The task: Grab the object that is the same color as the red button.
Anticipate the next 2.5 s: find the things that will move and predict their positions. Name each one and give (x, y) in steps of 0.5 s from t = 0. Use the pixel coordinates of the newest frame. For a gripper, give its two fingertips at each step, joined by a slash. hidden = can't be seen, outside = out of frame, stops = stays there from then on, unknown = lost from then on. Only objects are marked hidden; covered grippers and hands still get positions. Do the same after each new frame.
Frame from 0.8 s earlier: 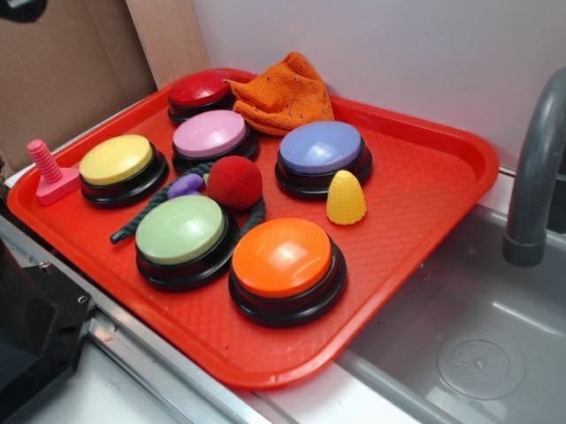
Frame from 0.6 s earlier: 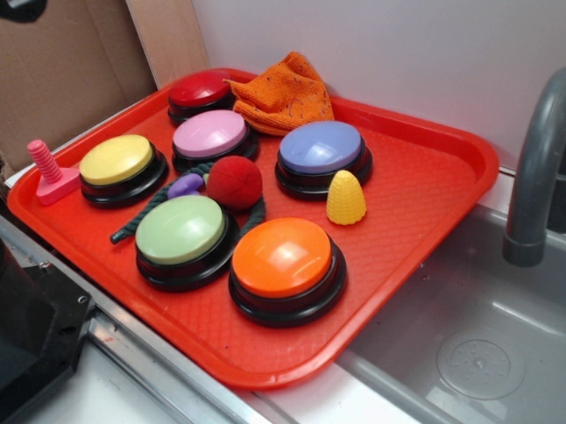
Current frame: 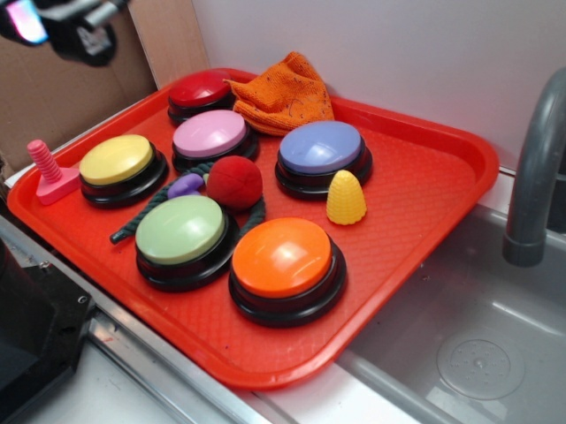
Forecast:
red plush apple: (234, 183) (234, 183) (234, 183) (232, 184) (225, 182) (218, 172)
robot's right gripper: (46, 50)/(96, 64) (131, 105)/(195, 117) (189, 155)/(253, 168) (207, 184)/(269, 201) (209, 185)/(257, 198) (200, 170)/(240, 182)

